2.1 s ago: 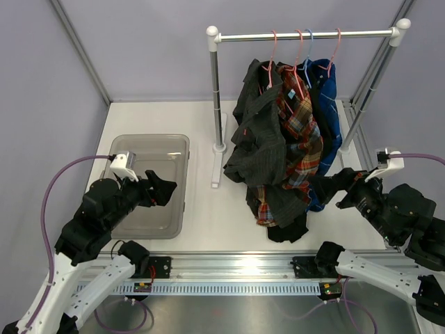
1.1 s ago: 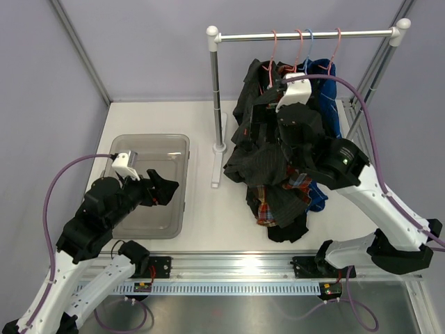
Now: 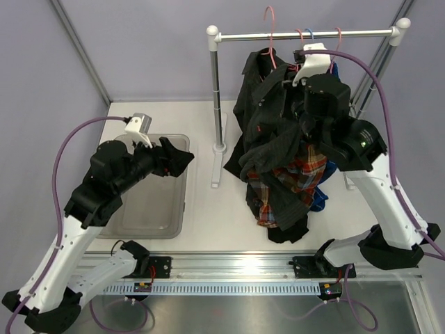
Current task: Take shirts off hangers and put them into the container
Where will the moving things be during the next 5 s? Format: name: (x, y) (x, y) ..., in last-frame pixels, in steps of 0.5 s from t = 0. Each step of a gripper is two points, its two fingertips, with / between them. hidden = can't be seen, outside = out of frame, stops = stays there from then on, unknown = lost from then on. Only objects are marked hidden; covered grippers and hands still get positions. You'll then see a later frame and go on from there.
dark pinstriped shirt: (268, 136) (271, 154) (267, 159) (263, 163) (257, 164) (252, 162) (252, 161) (249, 158) (232, 157) (214, 156) (216, 158)
red plaid shirt: (291, 146) (289, 144) (288, 144) (286, 143) (285, 142) (286, 141) (288, 141) (291, 141) (286, 139) (280, 138) (280, 138)
pink wire hanger: (270, 61) (266, 105) (252, 114) (237, 122) (223, 122) (214, 114) (210, 113) (200, 106) (189, 104) (177, 102) (184, 108)
robot's left gripper: (175, 151)/(194, 155) (201, 111)/(217, 118) (228, 116)/(245, 126) (243, 123)/(244, 123) (229, 89)/(229, 89) (223, 94)/(224, 94) (220, 98)/(220, 98) (193, 79)/(194, 79) (160, 69)/(161, 69) (168, 76)/(169, 76) (176, 83)/(177, 83)
robot's right gripper: (284, 92)/(284, 92) (288, 136)/(288, 136) (268, 164)/(268, 164) (265, 164)/(265, 164) (272, 183)/(290, 167) (274, 185)/(285, 177) (288, 175)/(288, 175) (325, 187)/(325, 187) (391, 211)/(391, 211) (281, 183)/(299, 176) (251, 168)/(266, 155)

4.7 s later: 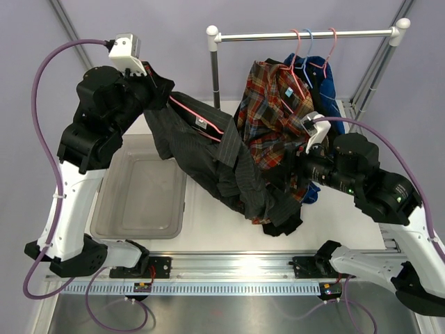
dark pinstriped shirt: (213, 157) (218, 159) (219, 160) (222, 164) (220, 172) (214, 184) stops
pink wire hanger: (179, 105) (188, 111) (193, 113) (199, 121) (201, 129) (199, 136) (201, 139) (219, 127) (368, 61) (403, 83) (411, 106)
robot's left gripper: (172, 82)/(173, 82) (180, 87)/(180, 87) (181, 87)/(182, 87) (198, 97)/(198, 97) (185, 97)/(186, 97) (197, 109)/(198, 109) (198, 107)/(198, 107) (159, 107)/(185, 118) (171, 146)/(193, 154) (184, 152)/(204, 159) (188, 153)/(207, 160)
robot's right gripper: (263, 174)/(279, 164) (243, 159)/(252, 152) (258, 155)/(258, 155) (286, 173)/(286, 173) (270, 161)/(292, 152) (247, 154)/(267, 140) (240, 167)/(242, 165) (249, 164)/(249, 164) (377, 129)/(377, 129) (404, 148)/(404, 148) (408, 169)/(408, 169)

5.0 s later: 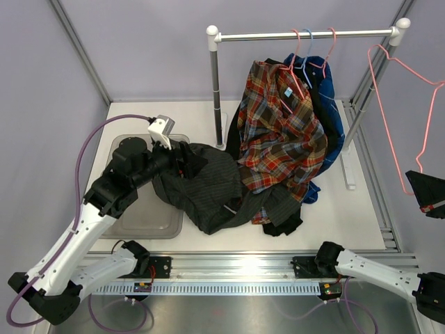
dark pinstriped shirt: (212, 186) (212, 186) (212, 186) (212, 186) (212, 186) (212, 186) (212, 186) (212, 186) (213, 189) (215, 139) (117, 120)
pink wire hanger: (412, 108) (396, 93) (380, 79) (365, 64) (366, 61) (370, 75) (368, 78) stops
robot's left gripper: (188, 153)/(208, 160) (194, 158)/(213, 166) (193, 162)/(211, 170) (192, 163)/(210, 172) (194, 165)/(211, 174) (194, 167)/(212, 176) (201, 160)/(222, 169) (204, 181)/(226, 190) (217, 196)/(219, 197) (198, 102)/(198, 102) (30, 53)/(32, 53)
robot's right gripper: (409, 170)/(409, 170) (354, 167)/(354, 167) (355, 143)/(355, 143) (354, 121)/(354, 121) (351, 113)/(351, 113) (350, 121)/(350, 121) (335, 124)/(366, 134) (370, 146)/(403, 149) (348, 164)/(379, 164) (338, 174)/(366, 169) (332, 165)/(360, 160)

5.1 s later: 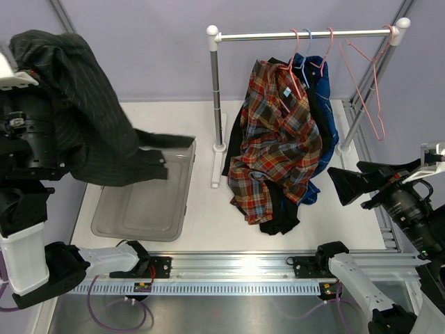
dark pinstriped shirt: (87, 117) (141, 151) (147, 178) (147, 189) stops
red plaid shirt: (274, 143) (274, 143) (274, 143) (274, 143) (274, 143) (274, 143) (273, 143) (269, 143) (265, 149) (262, 160) (264, 171)
pink wire hanger: (291, 79) (291, 79) (291, 79) (291, 79) (291, 79) (291, 79) (287, 78) (279, 77) (270, 90) (259, 114) (255, 127)
robot's left gripper: (42, 55)/(44, 54) (113, 103)/(114, 103) (123, 157)/(123, 157) (132, 179)/(133, 178) (123, 174)/(123, 174) (117, 172)/(129, 161) (134, 149)/(146, 143) (157, 144)/(168, 146) (182, 130)/(192, 143) (218, 109)/(233, 123) (237, 114)/(253, 128)
robot's right gripper: (331, 166)/(358, 160) (330, 167)/(356, 160) (324, 169)/(349, 160) (314, 162)/(338, 155) (292, 121)/(316, 119) (284, 90)/(304, 90) (288, 85)/(295, 84) (282, 83)/(282, 83) (281, 77)/(281, 77) (266, 120)/(266, 120) (261, 132)/(261, 132)

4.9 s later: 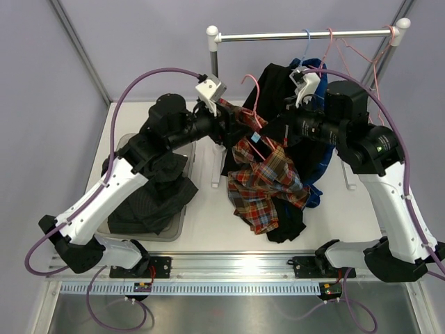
red plaid shirt: (264, 170) (264, 175) (256, 173) (249, 170) (244, 170) (243, 173) (239, 176) (223, 180) (217, 185) stops
pink wire hanger: (255, 125) (250, 136) (238, 130) (226, 123) (216, 120) (208, 125) (199, 129) (187, 132) (206, 139) (208, 144) (237, 142)
robot's left gripper: (235, 114)/(251, 128) (238, 110)/(255, 124) (246, 109)/(246, 110) (224, 92)/(225, 93) (220, 93)/(220, 93) (199, 93)/(199, 93) (183, 98)/(183, 98) (175, 100)/(176, 100) (205, 108)/(206, 108) (187, 104)/(208, 111) (160, 130)/(188, 141)
robot's right gripper: (262, 131)/(262, 131) (257, 141)/(257, 141) (248, 150)/(268, 139) (273, 181)/(293, 169) (281, 181)/(281, 181) (323, 177)/(323, 177) (306, 180)/(306, 180) (269, 171)/(286, 167) (223, 150)/(240, 136) (227, 166)/(227, 166) (252, 159)/(252, 159)

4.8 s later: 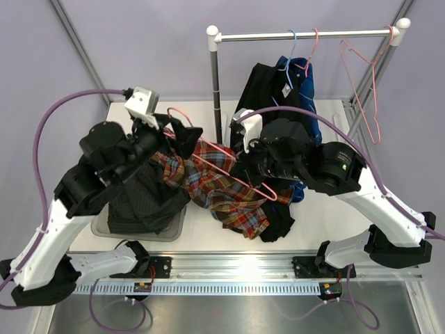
pink wire hanger: (211, 154) (291, 116) (371, 77) (365, 107) (356, 110) (347, 112) (343, 80) (339, 78) (337, 83) (333, 81) (334, 80)
robot's left gripper: (171, 117)/(200, 128) (151, 126)/(178, 139) (195, 168)/(218, 178) (202, 176)/(226, 184) (202, 176)/(225, 183) (200, 178)/(223, 185) (198, 179)/(221, 186) (199, 180)/(222, 187) (202, 183)/(225, 190) (204, 184)/(227, 191) (213, 192)/(233, 199)
robot's right gripper: (233, 170)/(233, 170) (278, 149)/(278, 149) (348, 115)/(348, 115) (349, 144)/(349, 144) (344, 162)/(344, 162) (338, 144)/(338, 144) (333, 112)/(333, 112) (328, 109)/(328, 109) (327, 115)/(327, 115) (312, 127)/(340, 134) (333, 130)/(362, 134)

